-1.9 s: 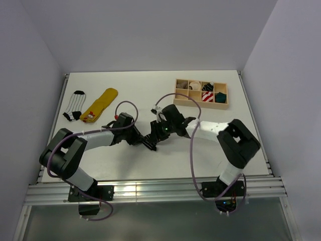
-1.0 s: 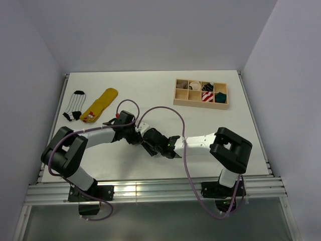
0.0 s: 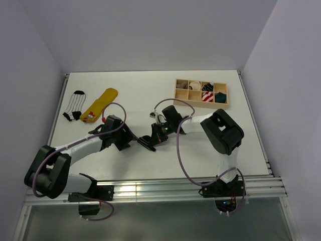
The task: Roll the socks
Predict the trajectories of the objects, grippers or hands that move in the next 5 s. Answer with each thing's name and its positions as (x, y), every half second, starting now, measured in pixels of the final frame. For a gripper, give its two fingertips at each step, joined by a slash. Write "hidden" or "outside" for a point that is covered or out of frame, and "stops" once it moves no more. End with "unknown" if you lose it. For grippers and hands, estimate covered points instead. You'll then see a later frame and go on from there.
robot's left gripper: (130, 145)/(138, 138) (137, 143)/(142, 139) (140, 141)/(143, 138) (140, 141)/(144, 138) (137, 143)/(145, 137) (135, 145)/(143, 139) (140, 142)/(143, 139) stops

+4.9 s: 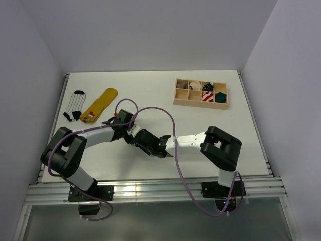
black sock with thin white stripes: hidden hidden hidden (204, 86) (215, 84) (220, 82) (220, 88) (220, 89) (219, 91) stops
robot's left gripper: (142, 141)/(143, 140) (131, 135)/(139, 127) (100, 113)/(111, 103) (77, 108)/(92, 98) (80, 115)/(95, 105) (81, 116)/(96, 106) (81, 116)/(96, 106) (81, 116)/(96, 106) stops
robot's right gripper: (146, 147)/(149, 144) (150, 148)/(153, 145) (167, 130)/(170, 129) (201, 91)/(204, 92) (216, 85)/(218, 86) (220, 79)/(222, 80) (218, 85)/(220, 87) (219, 89)/(221, 91) (218, 93)/(220, 95) (216, 95)/(218, 97) (215, 92)/(219, 97)

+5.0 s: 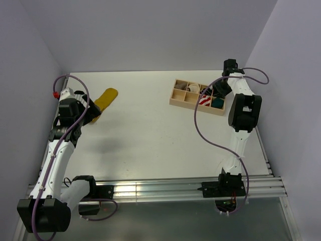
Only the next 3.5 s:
robot's left gripper: (83, 117)/(98, 108) (83, 117)/(98, 108) (84, 118)/(98, 109) (84, 118)/(98, 109) (83, 117)/(98, 108) (63, 106)/(80, 94) (28, 123)/(48, 110) (19, 142)/(38, 127)
robot's right gripper: (215, 91)/(219, 97) (219, 85)/(222, 88) (218, 91)/(219, 91) (220, 94)/(221, 94) (223, 72)/(231, 80) (244, 66)/(259, 75) (252, 99)/(272, 104) (250, 112)/(269, 116)

